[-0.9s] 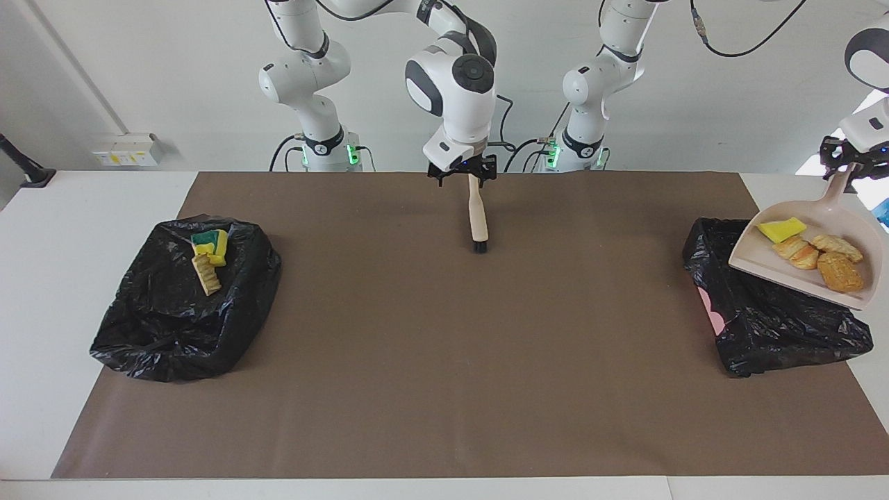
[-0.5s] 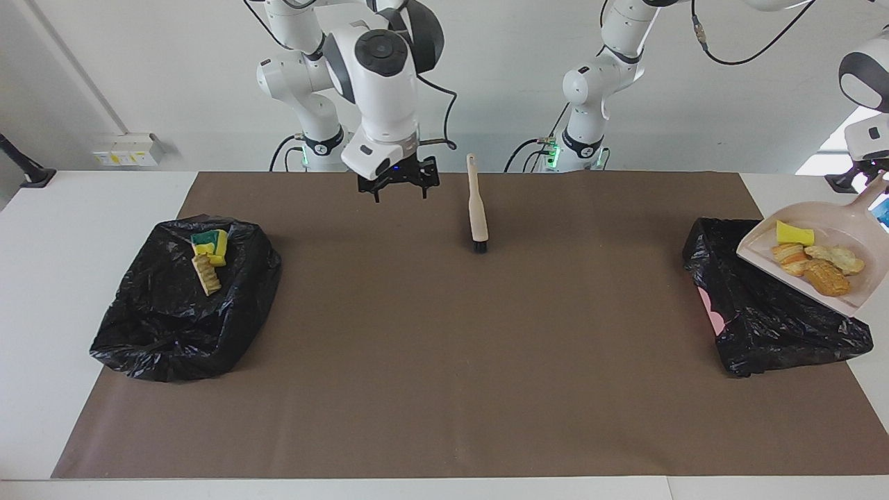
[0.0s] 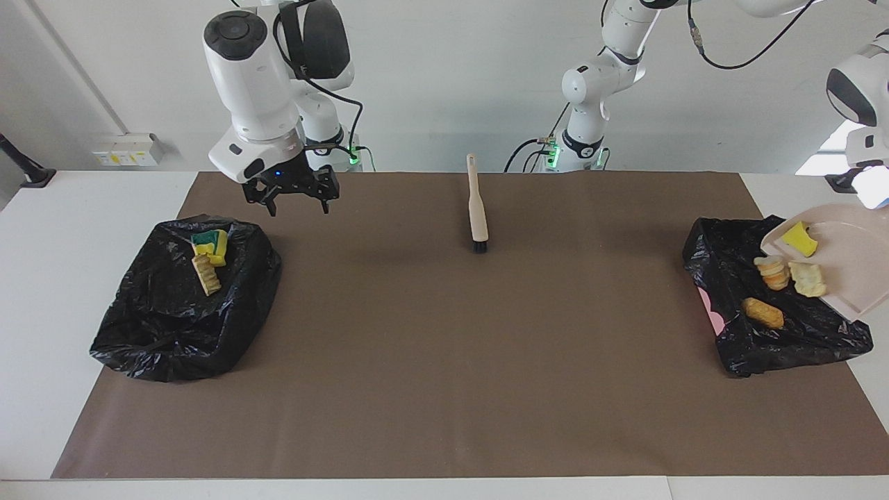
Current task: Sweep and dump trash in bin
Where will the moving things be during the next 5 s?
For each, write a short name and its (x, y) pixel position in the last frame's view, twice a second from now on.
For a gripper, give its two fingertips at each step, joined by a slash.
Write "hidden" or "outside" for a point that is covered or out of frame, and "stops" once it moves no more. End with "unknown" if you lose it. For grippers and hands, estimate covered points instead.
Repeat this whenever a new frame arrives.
pink dustpan: (840, 258) (846, 255) (827, 256) (775, 262) (703, 268) (611, 288) (536, 310) (491, 323) (463, 331) stops
yellow and green sponge: (799, 239) (768, 262) hidden hidden (756, 272) stops
striped croissant: (774, 272) (758, 279) (751, 282) hidden (751, 282) stops
pale yellow pastry: (807, 279) (779, 296) (767, 303) hidden (767, 303) stops
robot's left gripper: outside outside outside (838, 189)/(855, 198) (734, 188)/(751, 194) (618, 217)/(633, 221) (534, 237)/(548, 239) (483, 265)/(495, 267) (471, 268)/(483, 271) (463, 268)/(487, 273) (507, 257)/(546, 258)
robot's right gripper: (275, 212)/(324, 210) (200, 200)/(251, 199) (175, 166)/(227, 169) (175, 161)/(227, 165) (182, 159)/(234, 163) (196, 157)/(246, 159) stops

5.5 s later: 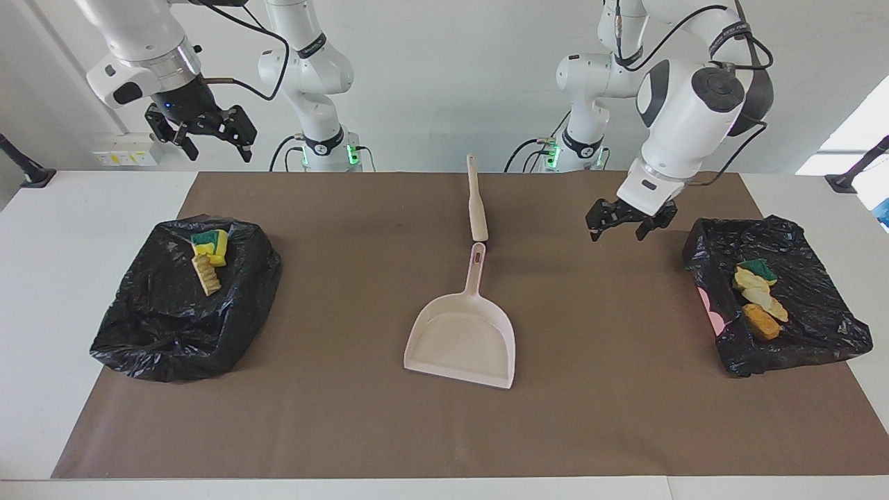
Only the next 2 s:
robot's left gripper: (595, 238)/(637, 237) (659, 212)/(703, 212) (674, 171)/(724, 170) (679, 168)/(730, 167) (682, 170)/(732, 169)

